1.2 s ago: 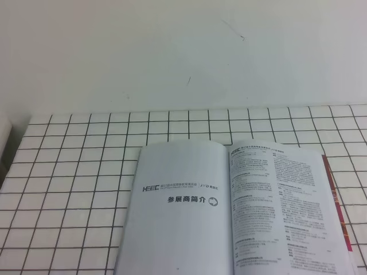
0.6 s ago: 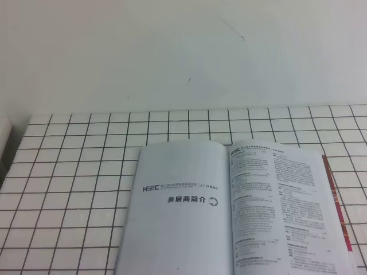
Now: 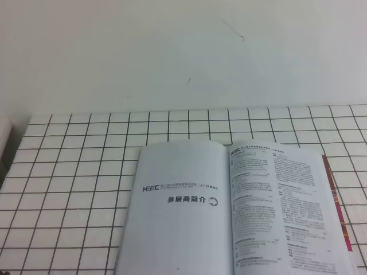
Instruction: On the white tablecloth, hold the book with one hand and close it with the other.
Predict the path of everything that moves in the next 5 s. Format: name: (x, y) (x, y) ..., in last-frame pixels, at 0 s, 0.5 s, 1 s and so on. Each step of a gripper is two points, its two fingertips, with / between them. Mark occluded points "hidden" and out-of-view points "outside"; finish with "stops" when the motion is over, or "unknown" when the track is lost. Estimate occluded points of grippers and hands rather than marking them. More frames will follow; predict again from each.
HEEC show catalogue book: (233, 209) (233, 209) (233, 209) (233, 209) (233, 209) (233, 209) (233, 209) (233, 209) (245, 207) (272, 203) (286, 204)
left gripper: outside outside outside outside outside outside (101, 211)/(102, 219) (122, 213)/(124, 220) (155, 214)/(156, 222) (226, 195)/(227, 203) (215, 181)/(215, 191)
right gripper: outside outside outside outside outside outside (317, 219)/(321, 230) (298, 239)/(302, 251) (296, 244)/(300, 256) (297, 244)/(301, 257) outside

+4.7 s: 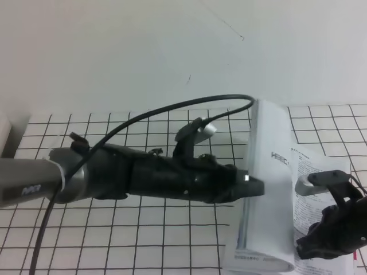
HEEC show catalogue book: (286, 202) (286, 205) (286, 209) stops
left gripper: (263, 184)/(263, 192) (182, 179)/(182, 191) (102, 175)/(101, 189) (43, 182)/(42, 197) (17, 208)/(16, 218) outside outside outside outside outside outside

